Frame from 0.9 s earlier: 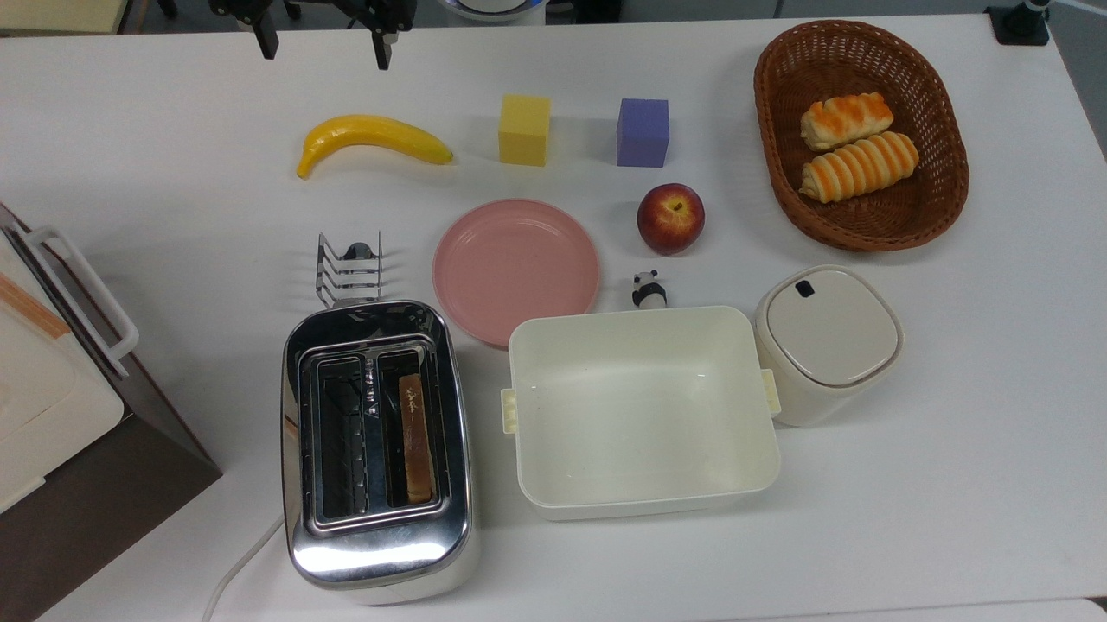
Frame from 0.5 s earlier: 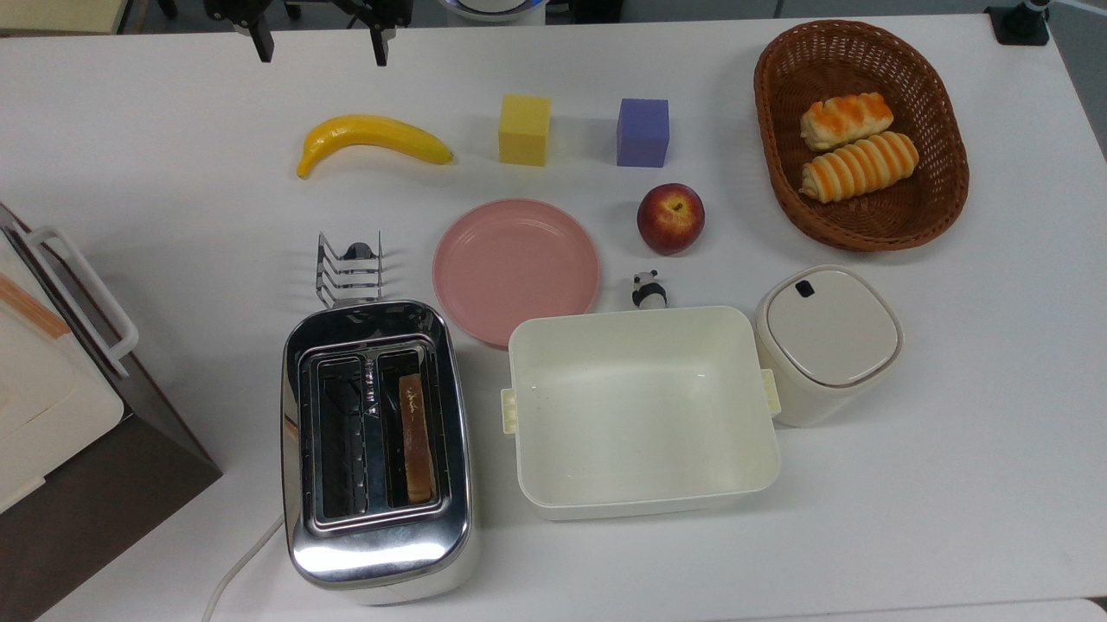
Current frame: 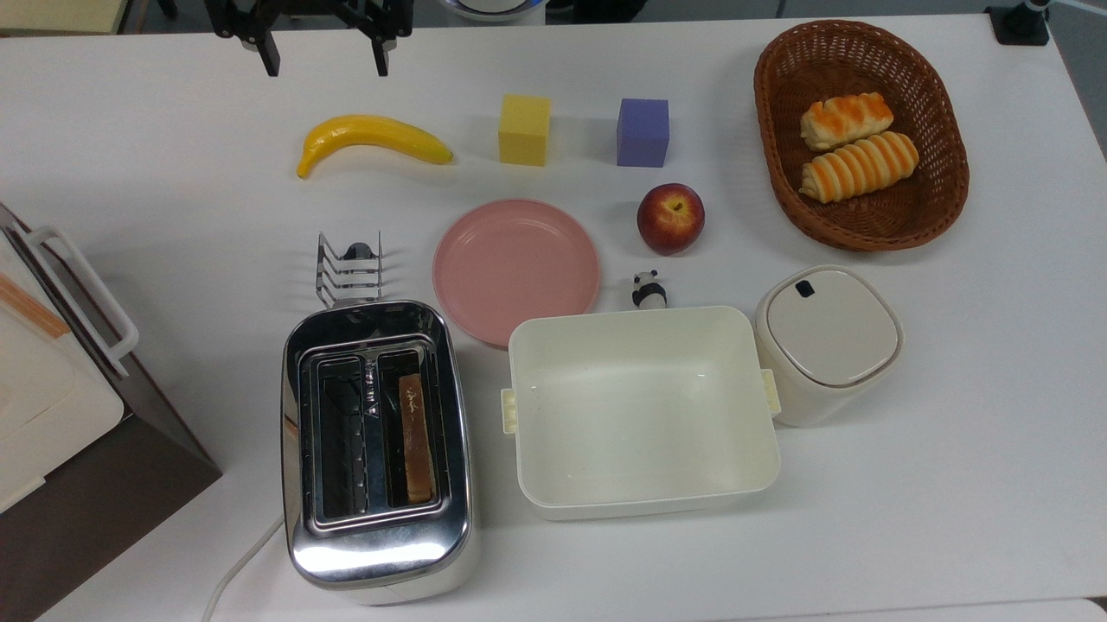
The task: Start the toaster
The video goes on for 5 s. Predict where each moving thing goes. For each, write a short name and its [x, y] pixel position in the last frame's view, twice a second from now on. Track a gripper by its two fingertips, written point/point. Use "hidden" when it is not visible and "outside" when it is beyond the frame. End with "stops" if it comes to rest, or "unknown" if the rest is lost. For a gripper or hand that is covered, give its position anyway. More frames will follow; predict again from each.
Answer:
gripper: [280, 71]/[379, 70] [320, 82]/[346, 82] [329, 90]/[329, 90] [328, 174]/[329, 174] [325, 241]/[327, 241] [321, 259]/[322, 259] [332, 284]/[333, 284] [336, 295]/[337, 295] [347, 311]/[348, 311] [348, 313]/[349, 313] [353, 320]/[353, 320]

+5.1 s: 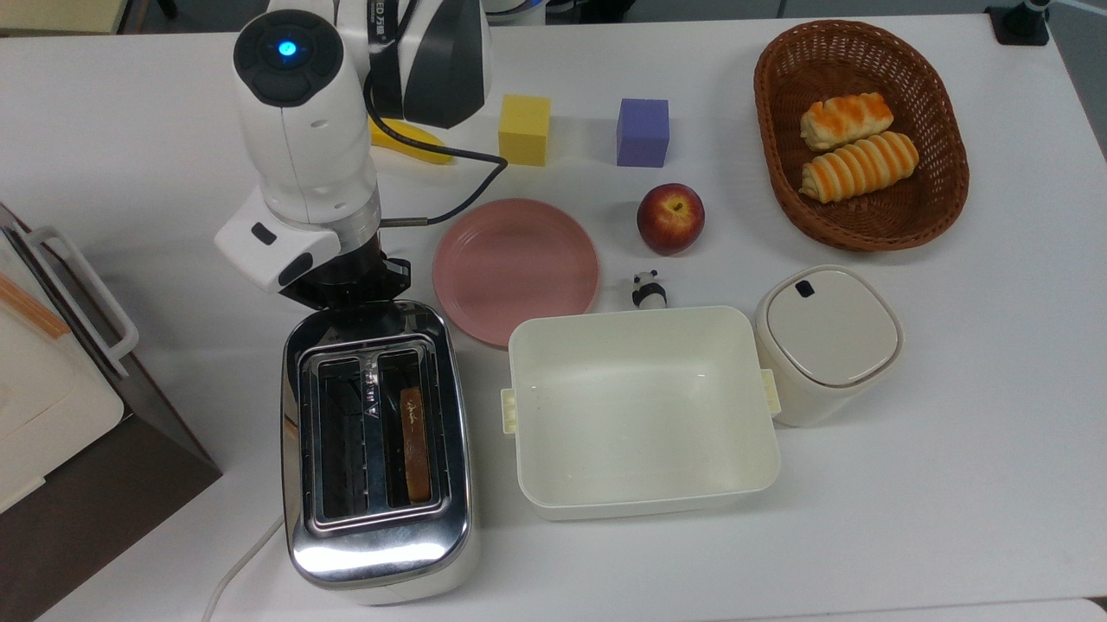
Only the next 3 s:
gripper: [354, 323]/[355, 323] [357, 330]/[358, 330] [357, 330]/[358, 330] [351, 330]/[357, 329] [312, 213]/[325, 214] [288, 116]/[352, 122] [277, 55]/[378, 71]

